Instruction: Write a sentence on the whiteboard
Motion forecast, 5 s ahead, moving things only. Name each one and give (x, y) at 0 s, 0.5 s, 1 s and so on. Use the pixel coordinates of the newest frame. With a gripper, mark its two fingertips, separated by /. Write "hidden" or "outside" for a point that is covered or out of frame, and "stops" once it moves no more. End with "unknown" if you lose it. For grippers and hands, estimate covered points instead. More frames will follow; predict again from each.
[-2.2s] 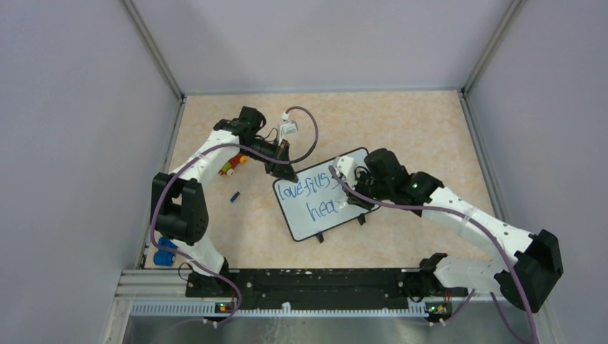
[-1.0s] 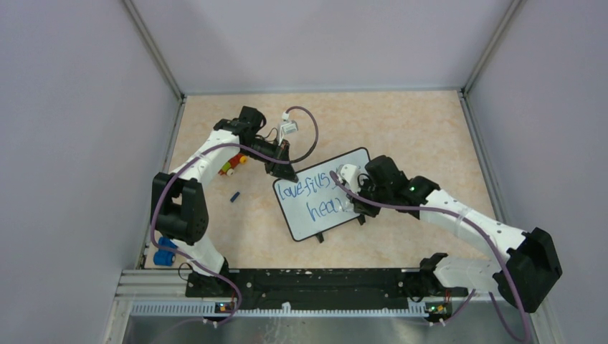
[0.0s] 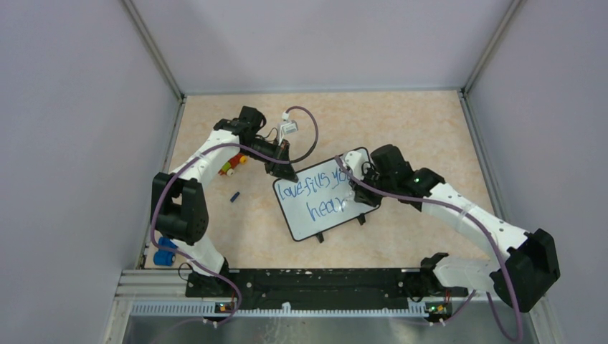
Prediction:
white marker pen: (357, 198) (357, 200) (359, 196) (367, 192) (365, 187) (363, 188) (365, 194) (368, 201) (370, 199) stops
robot's right gripper: (356, 197)/(357, 195) (355, 200)/(356, 198) (358, 193)/(359, 192) (366, 191)/(367, 189) (364, 185)/(364, 183) (361, 186)/(362, 185) (363, 195)/(364, 194) (366, 200)/(367, 199) (369, 197)/(370, 196) stops

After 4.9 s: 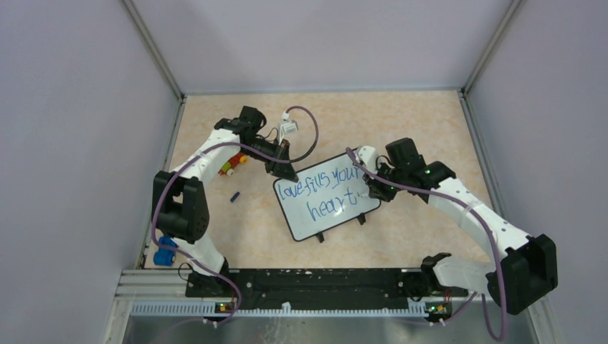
white marker pen: (372, 196) (367, 190) (361, 185) (357, 185) (354, 186) (354, 184) (352, 180) (348, 174) (349, 177) (348, 182) (348, 184)
blue marker cap: (235, 197) (235, 197) (235, 197) (235, 197) (235, 197) hidden (237, 186) (256, 145) (294, 165) (303, 183) (308, 187)
robot's left gripper: (299, 180)/(299, 180) (296, 166)/(299, 170) (246, 134)/(254, 142) (225, 187)/(233, 193) (232, 195)/(238, 202) (233, 196)/(237, 200) (233, 192)/(233, 192) (255, 142)/(255, 142) (293, 170)/(293, 170) (301, 188)/(301, 188) (305, 190)/(305, 190)
robot's right gripper: (371, 193)/(372, 192) (365, 189)/(366, 188) (357, 181)/(358, 179) (354, 184)/(355, 183) (353, 184)/(353, 183) (352, 184)/(353, 183) (350, 178)/(351, 177) (343, 171)/(343, 170) (343, 177)/(343, 177) (342, 182)/(342, 181) (342, 184)/(342, 183)

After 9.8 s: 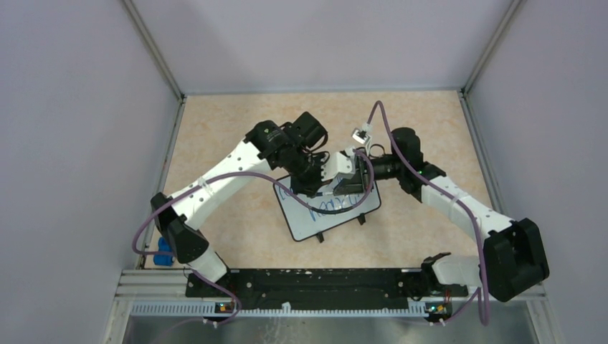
white marker pen: (338, 191) (336, 186) (338, 182) (339, 180) (338, 181) (338, 181) (338, 181) (337, 188) (335, 197) (333, 206) (339, 192)
blue marker cap: (317, 194) hidden (320, 181) (320, 182) hidden (319, 181) (320, 181) hidden hidden hidden hidden
robot's left gripper: (314, 196)/(314, 196) (322, 182)/(323, 193) (294, 148)/(300, 171) (302, 163)/(305, 186) (312, 178)/(313, 188) (315, 185)/(315, 187) (316, 188)/(316, 190) (316, 186)/(316, 188) (305, 182)/(304, 185) (307, 186)/(306, 188) (309, 177)/(302, 191)
robot's right gripper: (333, 192)/(333, 191) (330, 188)/(330, 187) (335, 178)/(335, 177) (334, 181)/(334, 180) (333, 180)/(332, 180) (332, 179)/(332, 179) (332, 180)/(332, 180) (334, 179)/(334, 178) (340, 183)/(341, 175) (326, 207)/(327, 201) (324, 204)/(324, 203)

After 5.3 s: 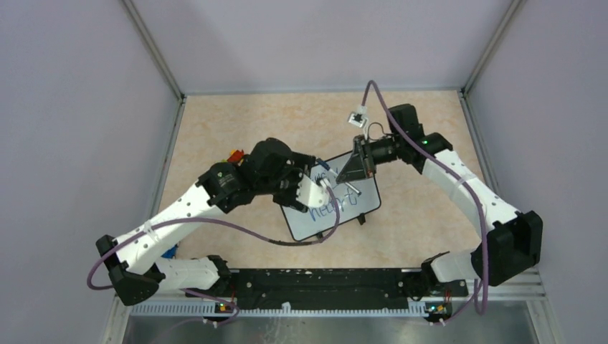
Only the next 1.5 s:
white marker pen: (343, 181) (403, 158) (423, 194) (427, 199)
blue marker cap: (324, 165) (393, 141) (413, 180) (418, 185)
robot's left gripper: (303, 160)/(300, 190) (255, 125)/(273, 143) (246, 152)/(264, 161) (247, 149)/(265, 160)
robot's right gripper: (336, 180)/(336, 179) (401, 159)/(402, 158) (421, 195)/(423, 195) (424, 201)/(427, 200)

